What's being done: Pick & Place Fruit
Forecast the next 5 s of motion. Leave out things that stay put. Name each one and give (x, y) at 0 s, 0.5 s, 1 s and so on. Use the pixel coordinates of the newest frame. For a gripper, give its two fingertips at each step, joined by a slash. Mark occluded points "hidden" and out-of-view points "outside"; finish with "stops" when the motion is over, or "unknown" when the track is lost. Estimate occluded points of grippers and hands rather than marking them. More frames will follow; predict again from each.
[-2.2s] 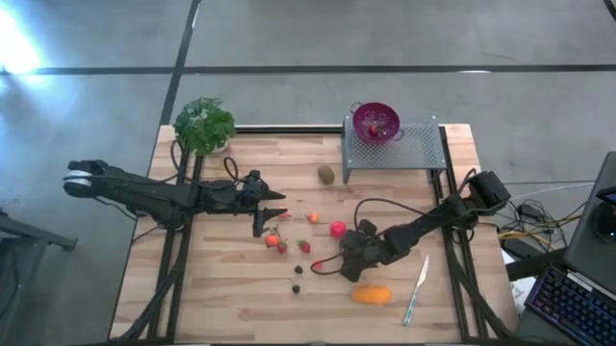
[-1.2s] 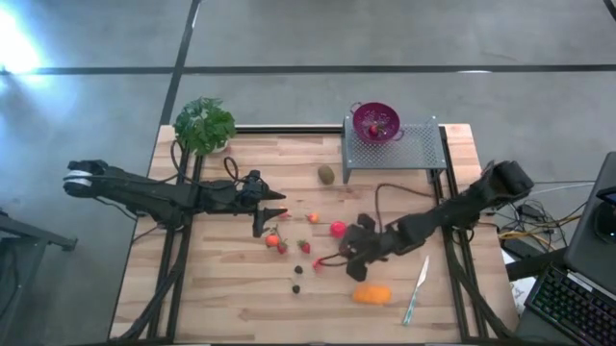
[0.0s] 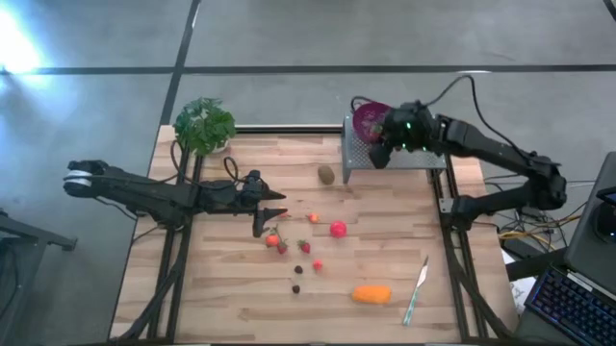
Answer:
robot's right gripper: (368, 139)/(373, 133) (368, 125)/(374, 119) (366, 129)/(373, 123) (365, 130)/(372, 124) (366, 130)/(375, 121) (366, 122)/(378, 109) (370, 121)/(380, 108) (368, 132)/(375, 120) (360, 173)/(365, 158) (376, 224)/(380, 211) (393, 259)/(402, 248)

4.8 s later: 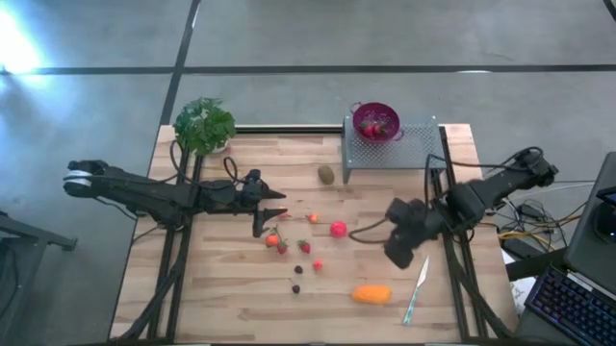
small red-orange strawberry: (318, 265) (318, 265) (318, 265) (318, 265) (318, 265) hidden hidden hidden hidden hidden (350, 167)
robot's right gripper: (386, 248)/(392, 236) (394, 267)/(404, 256) (373, 286)/(380, 272) (367, 291)/(373, 270) (336, 283)/(338, 261) (319, 280)/(320, 262) (312, 278)/(314, 259) (313, 275)/(314, 263) (314, 273)/(315, 264) (326, 257)/(327, 249) (342, 185)/(345, 177)

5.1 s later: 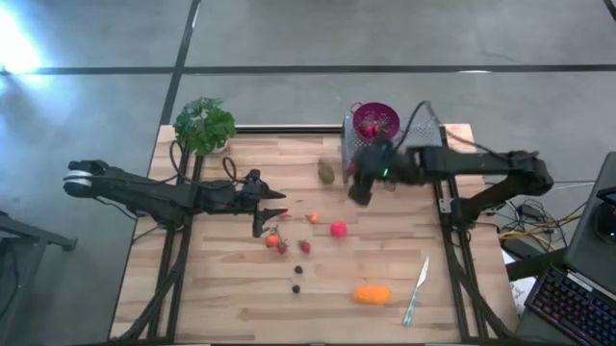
small red-orange strawberry: (350, 167) (363, 137) (371, 118) hidden hidden hidden (372, 123) stops
robot's left gripper: (286, 196)/(288, 209) (286, 196)/(288, 209) (286, 196)/(288, 209) (286, 196)/(288, 209) (286, 196)/(288, 209) (286, 196)/(288, 209) (286, 197)/(287, 209) (279, 200)/(281, 211) (250, 190)/(259, 197) (248, 198)/(258, 204) (248, 198)/(258, 204)
robot's right gripper: (347, 169)/(351, 161) (365, 127)/(370, 121) (367, 125)/(372, 121) (369, 126)/(375, 122) (368, 128)/(377, 121) (371, 119)/(382, 110) (372, 144)/(377, 135) (377, 183)/(379, 178) (364, 193)/(368, 186) stops

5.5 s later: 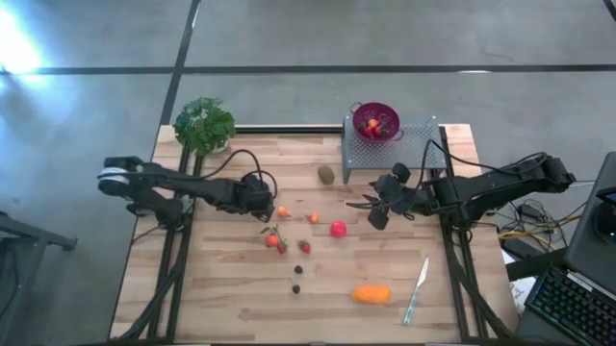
large red-orange strawberry: hidden hidden hidden hidden hidden (291, 198) (310, 206) (319, 210) (324, 210) (330, 208) (331, 204)
robot's left gripper: (250, 199)/(260, 204) (250, 199)/(260, 205) (252, 198)/(262, 204) (254, 199)/(260, 203) (248, 198)/(255, 202) (293, 194)/(296, 201) (313, 201)/(314, 211) (323, 206)/(323, 216) (328, 204)/(328, 215) (335, 204)/(335, 215) (335, 198)/(336, 209)
robot's right gripper: (363, 195)/(368, 185) (363, 195)/(368, 185) (364, 194)/(368, 186) (364, 193)/(367, 187) (365, 192)/(367, 188) (361, 192)/(363, 189) (345, 208)/(346, 202) (341, 208)/(341, 199) (335, 207)/(335, 200) stops

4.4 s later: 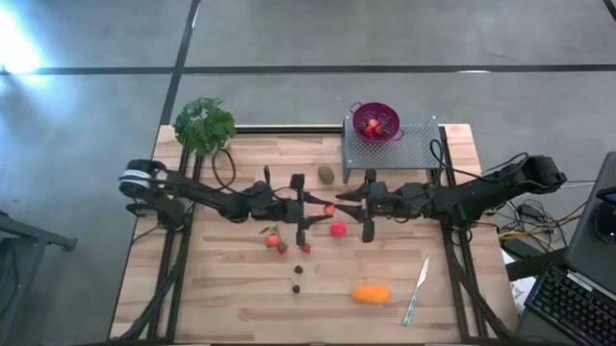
large red-orange strawberry: (329, 210) (331, 204) (331, 205) (331, 206) (333, 203) (341, 191) (361, 153) (372, 130) hidden hidden hidden
robot's left gripper: (334, 204)/(334, 215) (335, 198)/(336, 208) (335, 199)/(336, 210) (335, 199)/(336, 210) (334, 193)/(336, 211) (333, 186)/(336, 209) stops
robot's right gripper: (335, 204)/(336, 197) (335, 203)/(336, 198) (335, 202)/(335, 200) (335, 201)/(335, 201) (335, 201)/(335, 201) (346, 185)/(346, 185) (365, 141)/(365, 141) (378, 119)/(378, 119) (373, 117)/(373, 117) stops

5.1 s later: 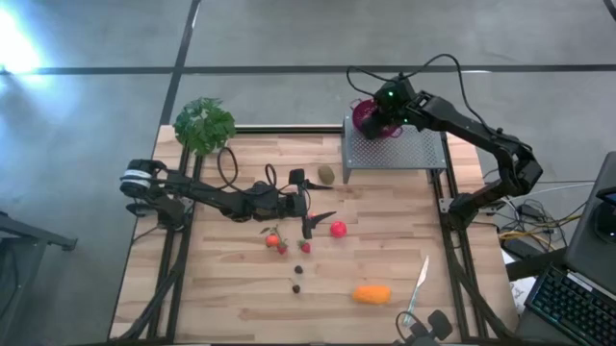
pale orange strawberry: hidden hidden hidden hidden hidden hidden hidden (282, 211) hidden hidden (303, 200)
robot's left gripper: (333, 188)/(336, 211) (333, 188)/(336, 211) (332, 190)/(335, 212) (321, 199)/(322, 220) (289, 198)/(293, 217) (278, 198)/(280, 216) (278, 200)/(279, 218) (283, 205)/(283, 222) (284, 207)/(284, 221) (283, 208)/(283, 216) (296, 199)/(297, 207)
robot's right gripper: (370, 116)/(374, 113) (368, 119)/(374, 113) (375, 149)/(377, 146) (372, 185)/(375, 180) (367, 190)/(371, 183) stops

